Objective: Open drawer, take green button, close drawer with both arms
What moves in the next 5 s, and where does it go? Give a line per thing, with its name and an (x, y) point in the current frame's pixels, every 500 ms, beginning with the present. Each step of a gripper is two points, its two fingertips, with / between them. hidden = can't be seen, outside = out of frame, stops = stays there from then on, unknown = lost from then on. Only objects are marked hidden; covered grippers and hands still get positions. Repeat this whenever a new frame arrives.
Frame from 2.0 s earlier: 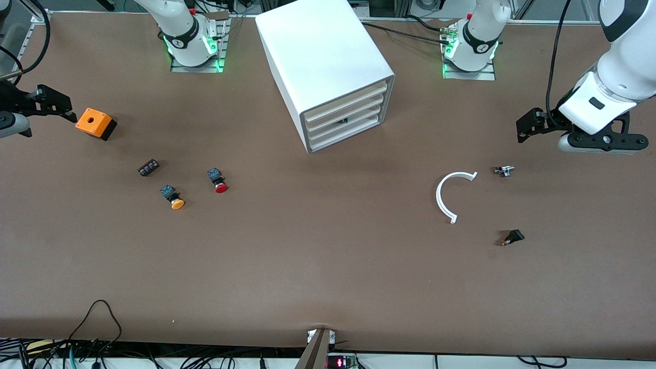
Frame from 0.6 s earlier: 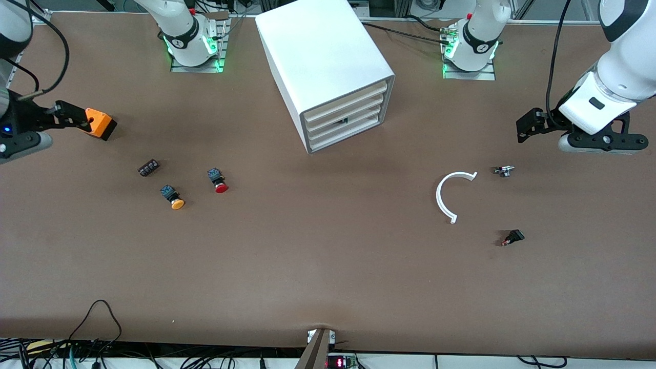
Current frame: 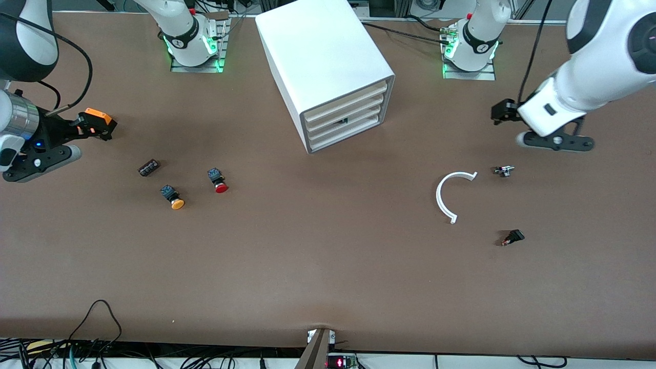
white drawer: (333, 103) (333, 103) (333, 103) (333, 103) (333, 103) (333, 103) (333, 103) (333, 103) (336, 108) (342, 121) (349, 134)
robot's left gripper: (496, 121)/(534, 125) (445, 100)/(474, 111) (417, 122)/(428, 141) (396, 135)/(399, 152) (372, 130)/(374, 143) (365, 121)/(366, 131) (361, 115)/(361, 125) (355, 111)/(355, 114) (357, 117)/(357, 119) (372, 139)/(372, 141) (377, 152)/(377, 153)
robot's right gripper: (73, 151)/(108, 136) (86, 161)/(122, 142) (95, 175)/(129, 152) (118, 198)/(144, 169) (146, 213)/(171, 184) (197, 217)/(216, 187) (224, 214)/(239, 184) (240, 212)/(254, 181) (249, 208)/(261, 177) (248, 209)/(260, 178) (265, 202)/(274, 170)

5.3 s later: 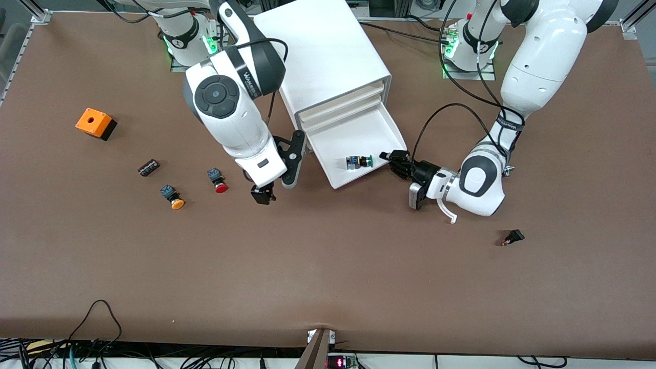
green push button: (360, 162) (364, 168) stops
robot's left gripper: (379, 155)/(379, 156) (388, 167)/(390, 175) (417, 166)/(422, 184) (451, 171)/(466, 190) (489, 187)/(513, 206) (516, 205)/(548, 227) (497, 207)/(526, 227) (483, 204)/(511, 220) (483, 204)/(511, 220) (479, 203)/(507, 220) (465, 201)/(494, 214)
robot's right gripper: (271, 199)/(280, 167) (304, 186)/(308, 156) (330, 173)/(330, 144) (352, 173)/(348, 146) (356, 182)/(352, 156) (359, 185)/(355, 160) (360, 183)/(356, 159) (360, 184)/(355, 160) (361, 181)/(357, 163) (361, 178)/(359, 167) (361, 177)/(359, 169)

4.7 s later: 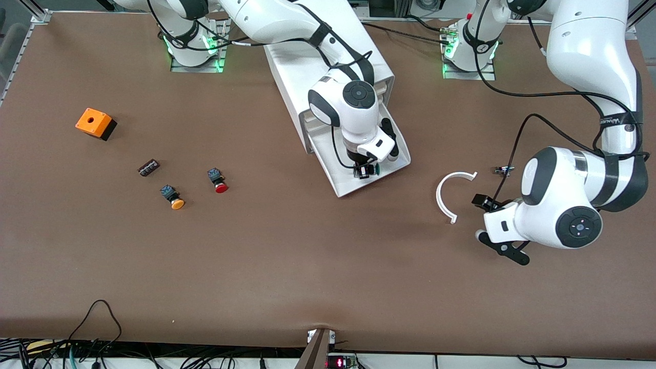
white drawer: (358, 151) (358, 151) (358, 151) (358, 151) (358, 151) (353, 141) (345, 126) (337, 110) (334, 104) stops
green push button: (367, 170) (367, 170) (368, 173) (323, 188) (277, 204) (248, 215) (230, 223) (212, 231) (206, 232) stops
robot's left gripper: (477, 203)/(505, 219) (459, 201)/(489, 210) (442, 203)/(472, 204) (421, 211)/(448, 207) (378, 198)/(404, 191) (358, 177)/(384, 171) (351, 162)/(376, 156) (342, 147)/(367, 142) (339, 142)/(364, 137) (336, 138)/(360, 132) (338, 132)/(363, 126)
robot's right gripper: (361, 178)/(359, 168) (361, 177)/(359, 169) (363, 180)/(362, 172) (331, 196)/(334, 186) (263, 209)/(270, 200) (224, 216)/(232, 208) (201, 225)/(209, 218) (196, 232)/(204, 225) (196, 235)/(215, 219) (184, 216)/(209, 192) (175, 193)/(207, 171)

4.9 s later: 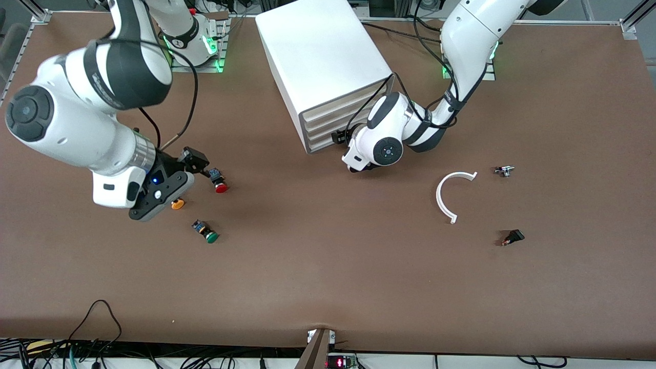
robot's left gripper: (337, 132)/(362, 127) (338, 135)/(363, 129) (361, 167)/(389, 161) (428, 194)/(461, 194) (494, 194)/(534, 197) (526, 160)/(568, 163) (538, 135)/(580, 137) (535, 131)/(577, 134) stops
robot's right gripper: (176, 199)/(206, 176) (144, 187)/(181, 170) (57, 177)/(98, 166) (43, 151)/(83, 139) (30, 143)/(72, 131) (23, 135)/(66, 122) (22, 135)/(65, 122) (24, 136)/(67, 123) (26, 134)/(69, 121) stops

